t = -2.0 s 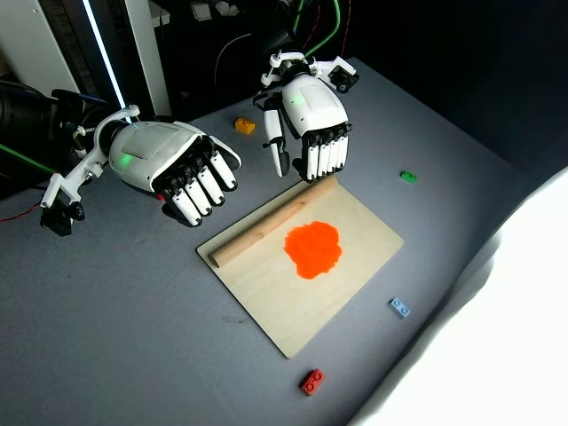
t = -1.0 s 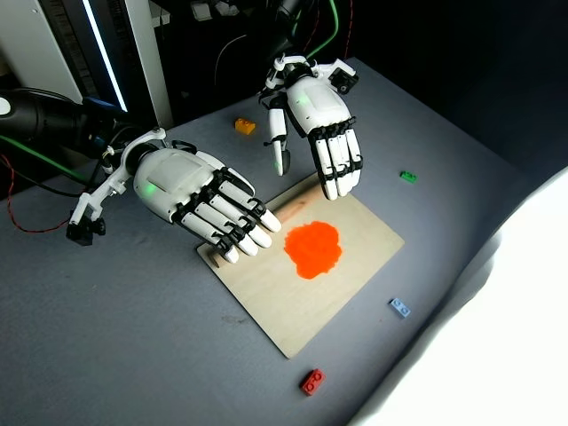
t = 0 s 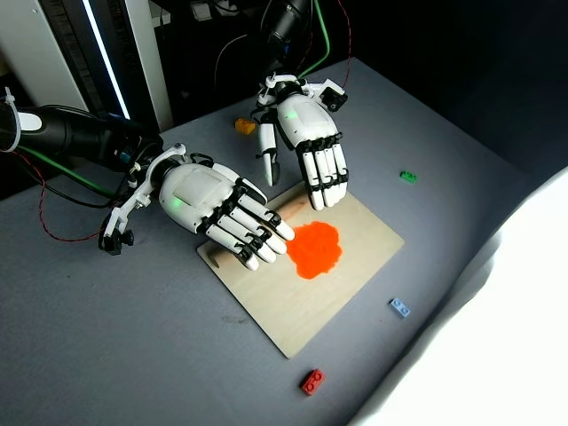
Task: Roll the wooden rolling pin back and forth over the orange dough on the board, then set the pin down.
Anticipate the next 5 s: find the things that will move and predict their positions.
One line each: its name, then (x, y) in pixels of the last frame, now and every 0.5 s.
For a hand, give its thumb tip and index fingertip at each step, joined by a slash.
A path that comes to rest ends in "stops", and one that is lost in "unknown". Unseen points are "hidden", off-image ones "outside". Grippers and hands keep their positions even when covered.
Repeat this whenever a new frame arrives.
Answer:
wooden rolling pin: (274, 221) (274, 221) (274, 221) (274, 221) (276, 221) (279, 222) (281, 223) (283, 225) (286, 228) (289, 230) (292, 232)
left robot hand: (266, 203)/(293, 237) (267, 207)/(295, 239) (268, 210)/(297, 241) (268, 214)/(297, 246) (269, 216)/(297, 250) (271, 219)/(299, 253) (272, 220)/(301, 254) (273, 221)/(303, 255) (275, 223)/(305, 258) (277, 226)/(307, 262) (278, 228)/(309, 265)
right robot hand: (272, 185)/(319, 209) (270, 189)/(324, 211) (269, 193)/(330, 212) (275, 196)/(334, 214) (276, 198)/(332, 217) (274, 201)/(329, 220) (277, 206)/(332, 225) (281, 209)/(337, 228) (285, 213)/(342, 230) (288, 216)/(345, 234) (290, 219)/(347, 237)

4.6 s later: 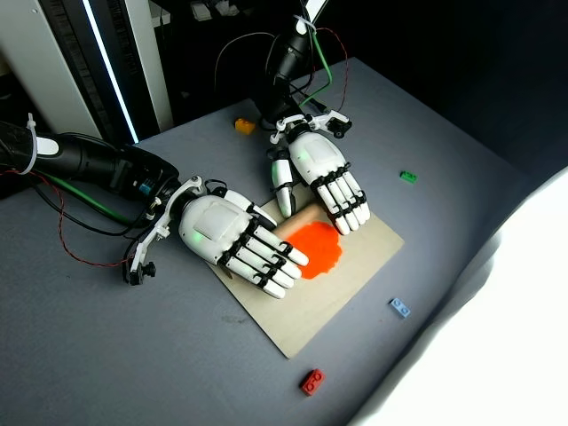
wooden rolling pin: (289, 230) (292, 232) (296, 235) (299, 238) (302, 242) (305, 245) (307, 248) (311, 254) (314, 256) (319, 262) (321, 266)
left robot hand: (277, 226)/(307, 263) (279, 229)/(309, 265) (281, 232)/(312, 270) (285, 237)/(314, 277) (288, 241)/(318, 282) (291, 243)/(322, 285) (292, 244)/(322, 285) (296, 248)/(328, 289) (300, 253)/(334, 296) (306, 260)/(341, 306) (310, 263)/(345, 310)
right robot hand: (288, 217)/(345, 234) (290, 220)/(347, 238) (293, 223)/(349, 241) (298, 225)/(352, 244) (301, 229)/(356, 247) (303, 233)/(360, 251) (304, 236)/(362, 256) (310, 240)/(367, 258) (313, 242)/(372, 261) (319, 248)/(381, 265) (321, 252)/(382, 269)

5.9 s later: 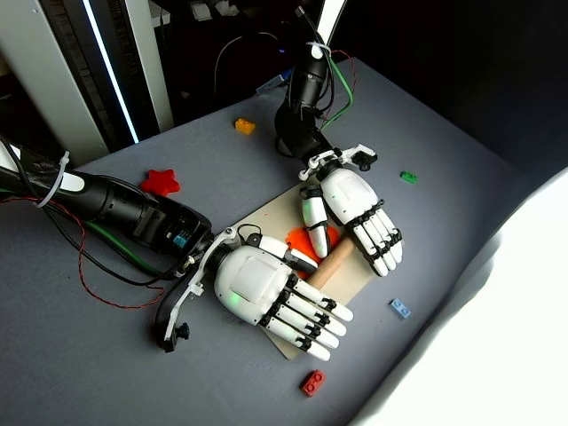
wooden rolling pin: (325, 272) (327, 276) (329, 279) (330, 281) (329, 281) (328, 280) (325, 277) (322, 274) (320, 270) (316, 265) (313, 261)
left robot hand: (317, 268)/(351, 318) (319, 272)/(354, 322) (320, 276)/(356, 326) (320, 278)/(355, 328) (318, 277)/(350, 325) (315, 273)/(342, 319) (309, 266)/(336, 309) (302, 256)/(331, 298) (298, 247)/(328, 288) (291, 241)/(321, 281) (285, 238)/(314, 277)
right robot hand: (323, 257)/(383, 275) (326, 261)/(386, 280) (328, 264)/(388, 284) (328, 266)/(388, 287) (328, 266)/(385, 288) (327, 264)/(379, 288) (327, 262)/(378, 285) (327, 257)/(377, 280) (320, 246)/(370, 270) (317, 243)/(368, 266) (315, 235)/(364, 259)

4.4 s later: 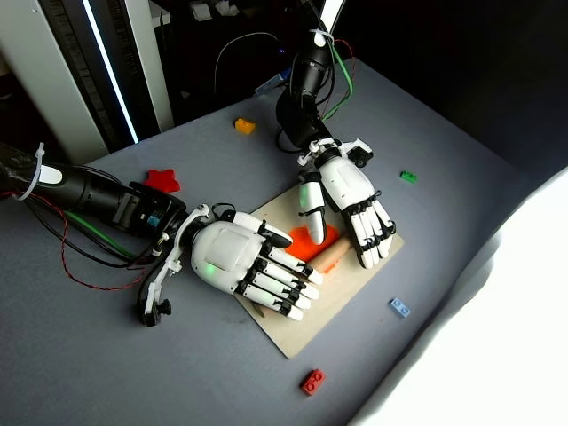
wooden rolling pin: (317, 266) (313, 262) (310, 257) (306, 250) (302, 246) (298, 242) (296, 239) (293, 235) (288, 230) (286, 227) (285, 226)
left robot hand: (292, 242)/(322, 281) (286, 238)/(315, 277) (281, 234)/(309, 273) (275, 231)/(303, 268) (270, 226)/(299, 262) (267, 222)/(296, 256) (264, 218)/(294, 252) (262, 215)/(292, 248) (257, 209)/(287, 240) (251, 207)/(282, 237) (249, 206)/(281, 235)
right robot hand: (318, 244)/(368, 268) (316, 236)/(365, 260) (314, 229)/(362, 252) (311, 223)/(360, 246) (308, 221)/(357, 244) (304, 216)/(352, 240) (301, 212)/(348, 237) (298, 208)/(343, 233) (294, 203)/(338, 229) (292, 201)/(335, 227) (290, 198)/(334, 226)

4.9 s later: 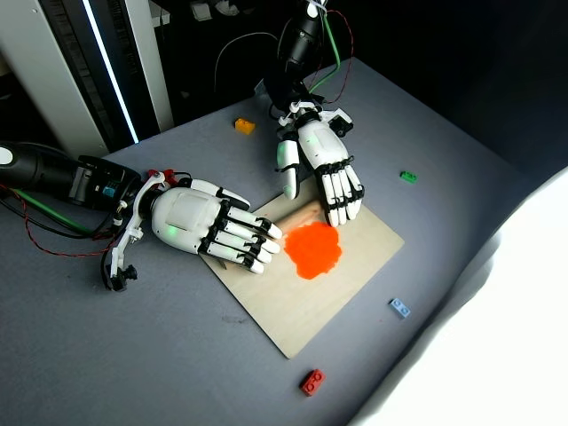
wooden rolling pin: (285, 226) (285, 225) (285, 225) (284, 225) (283, 221) (282, 220) (280, 217) stops
left robot hand: (249, 206)/(281, 235) (249, 206)/(280, 235) (248, 205)/(280, 234) (250, 204)/(282, 235) (257, 203)/(288, 233) (258, 202)/(289, 233) (264, 200)/(296, 230) (268, 197)/(301, 228) stops
right robot hand: (290, 199)/(334, 226) (290, 197)/(334, 225) (290, 197)/(334, 225) (291, 198)/(335, 225) (294, 200)/(336, 229) (292, 200)/(336, 230) (290, 198)/(334, 229) (288, 197)/(333, 227) (292, 198)/(337, 227) (297, 196)/(342, 227) (300, 192)/(346, 226)

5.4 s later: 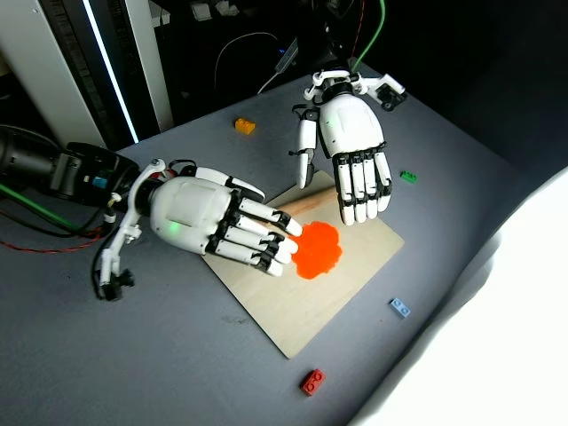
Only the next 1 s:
left robot hand: (264, 198)/(301, 233) (256, 207)/(295, 254) (256, 212)/(295, 272)
right robot hand: (303, 188)/(349, 225) (283, 170)/(323, 218) (265, 147)/(303, 201)

